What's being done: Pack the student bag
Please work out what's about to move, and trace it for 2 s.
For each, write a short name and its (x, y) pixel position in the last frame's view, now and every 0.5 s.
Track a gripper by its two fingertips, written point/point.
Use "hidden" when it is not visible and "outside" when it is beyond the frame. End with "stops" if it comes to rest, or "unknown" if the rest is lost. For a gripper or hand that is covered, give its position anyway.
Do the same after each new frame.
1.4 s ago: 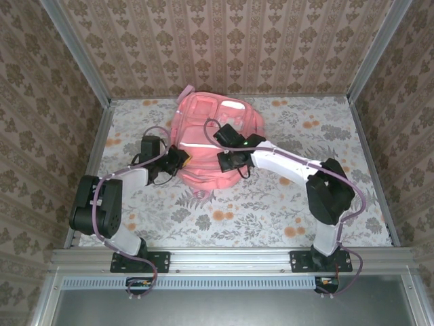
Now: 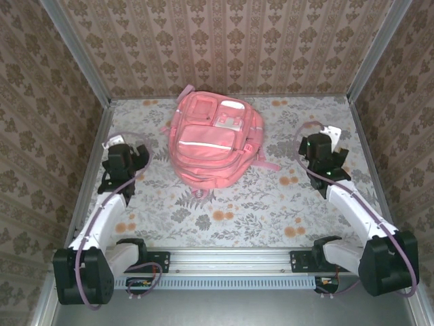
robot's left gripper: (115, 159)/(139, 149) (118, 162)/(142, 157) (127, 155)/(151, 153) stops
robot's right gripper: (311, 140)/(337, 148) (306, 150)/(330, 155) (296, 148)/(321, 151) stops

